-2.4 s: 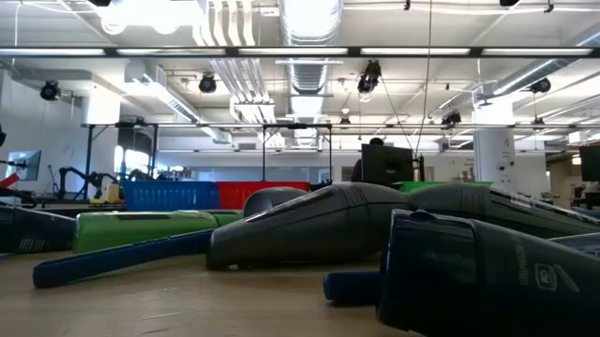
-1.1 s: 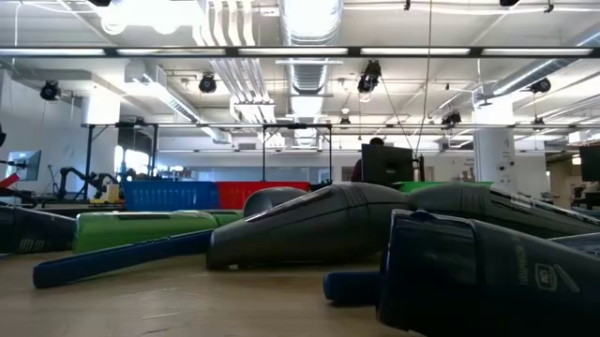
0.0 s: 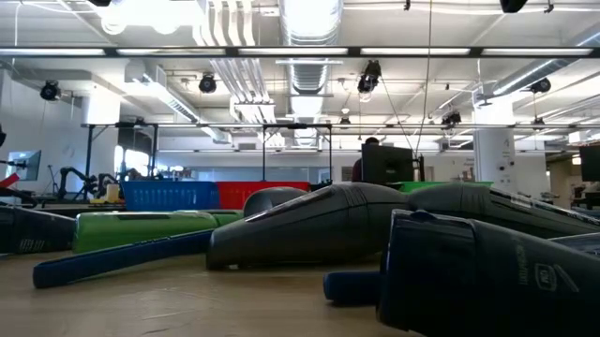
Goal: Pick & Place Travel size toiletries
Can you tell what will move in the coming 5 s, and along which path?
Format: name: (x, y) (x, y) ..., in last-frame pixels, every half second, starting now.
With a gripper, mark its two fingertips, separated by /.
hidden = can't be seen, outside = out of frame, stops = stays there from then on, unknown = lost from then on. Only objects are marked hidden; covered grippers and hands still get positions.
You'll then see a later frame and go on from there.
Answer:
small green bottle: hidden hidden hidden hidden hidden hidden hidden (506, 203) (442, 155) (372, 146) hidden
robot's right gripper: outside outside outside/(423, 0) (433, 88)/(453, 114) (456, 142)/(497, 159) (449, 201)/(493, 204) (468, 235)/(509, 232) (496, 240)/(522, 240) (444, 170)/(464, 176) (338, 152)/(356, 162) (333, 157)/(366, 173)

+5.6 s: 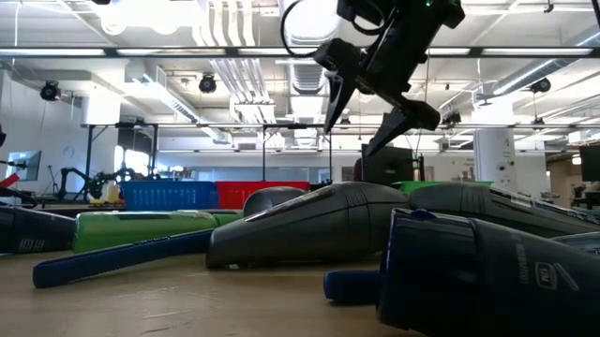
small green bottle: (145, 233) (145, 233) (145, 233) (145, 233) (145, 233) (145, 233) (145, 233) (145, 233) (166, 198) (217, 110) (268, 22)
blue razor: (131, 256) (131, 256) (131, 256) (131, 256) (131, 256) (131, 256) (131, 256) (131, 256) (129, 258) (123, 262) (116, 266)
robot's left gripper: outside outside (166, 56)/(166, 19) (125, 93)/(122, 52) (57, 115)/outside (106, 157)/(72, 148) (131, 201)/(123, 203) (144, 242)/(140, 248) (136, 250)/(128, 257) (159, 147)/(153, 141) (258, 44)/(258, 40)
robot's right gripper: (327, 131)/(366, 154) (334, 114)/(370, 139) (354, 97)/(389, 124) (406, 100)/(438, 122) (440, 73)/(458, 98) (451, 66)/(466, 92) (439, 74)/(460, 96) (434, 76)/(455, 95) (433, 75)/(454, 95) (417, 49)/(436, 85) outside/(359, 51)

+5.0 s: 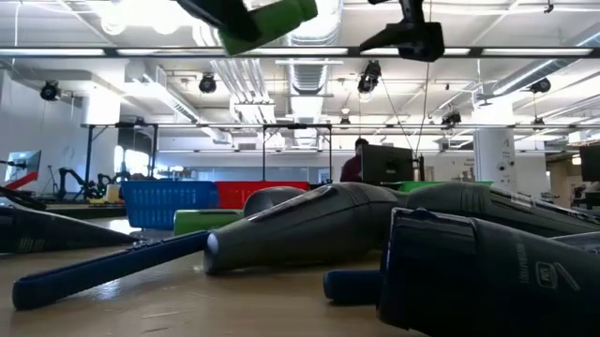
small green bottle: (268, 22) (308, 18) (319, 12) (320, 16) (320, 19) (353, 82) (353, 156) hidden hidden hidden hidden
robot's left gripper: (258, 44)/(258, 40) (302, 39)/(305, 35) (309, 33)/(313, 28) (307, 39)/(311, 35) (306, 40)/(311, 35) (241, 81)/(249, 78) (200, 113)/(207, 107) (194, 115)/(196, 108) (208, 148)/(193, 140) (209, 193)/(198, 191) (212, 239)/(209, 250)
robot's right gripper: outside/(359, 51) outside/(342, 43) outside/(335, 42) outside/(324, 38) (313, 14)/(321, 34) (350, 88)/(360, 99) (338, 168)/(351, 171) (328, 165)/(347, 170) (363, 115)/(382, 126) (408, 100)/(428, 110) (415, 110)/(439, 121)

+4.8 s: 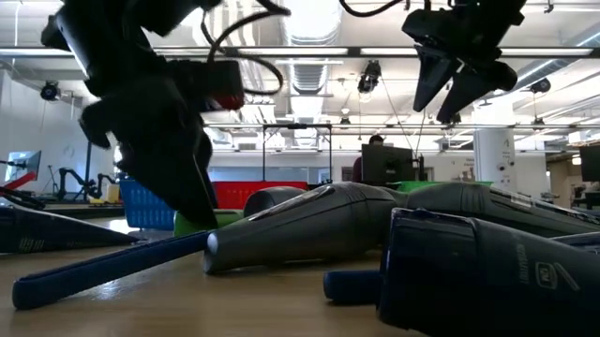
small green bottle: (221, 225) (221, 225) (255, 132) (306, 66) (323, 66) (324, 71) (326, 76) (334, 94) (359, 145) (352, 171) (372, 178)
robot's left gripper: (217, 221)/(212, 228) (211, 242)/(207, 249) (243, 145)/(244, 141) (298, 78)/(304, 71) (316, 81)/(323, 76) (313, 86)/(319, 83) (313, 86)/(319, 82) (294, 104)/(304, 100) (241, 112)/(250, 107) (203, 83)/(211, 78) (178, 97)/(179, 90)
robot's right gripper: (416, 111)/(439, 121) (417, 109)/(439, 122) (377, 70)/(397, 98) (330, 35)/(351, 81) (324, 42)/(346, 87) (331, 54)/(344, 80) (332, 59)/(341, 79) (338, 85)/(347, 98) (363, 134)/(373, 139) (347, 160)/(359, 159) (346, 157)/(369, 154)

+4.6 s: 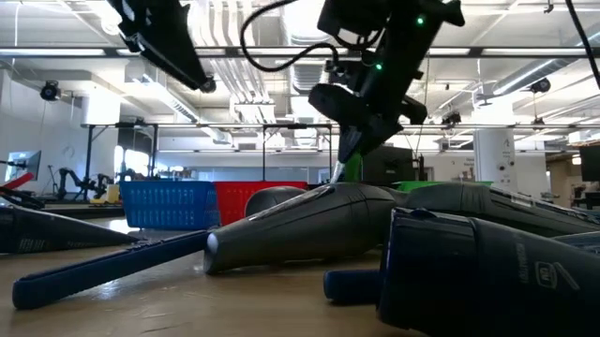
small green bottle: (350, 174) (378, 179) (376, 182) (377, 182) hidden hidden hidden hidden hidden hidden hidden
dark navy tube: (49, 230) (49, 230) (49, 230) (49, 230) (49, 230) (49, 230) (49, 230) (54, 228) (77, 218) (97, 211) hidden
robot's left gripper: (195, 85)/(203, 82) (169, 101)/(168, 92) (140, 128)/(140, 118) (146, 127)/(147, 115) (147, 127)/(148, 116) (149, 127)/(150, 116) (114, 143)/(121, 123) (5, 217)/outside (3, 263)/outside (122, 196)/(128, 189) (253, 148)/(267, 139)
robot's right gripper: (342, 160)/(355, 159) (345, 153)/(370, 151) (383, 161)/(405, 162) (384, 169)/(400, 174) (372, 169)/(381, 173) (366, 178)/(371, 181) (356, 145)/(372, 154) (374, 132)/(398, 145) (387, 140)/(407, 152) (390, 92)/(407, 109) (417, 99)/(442, 116)

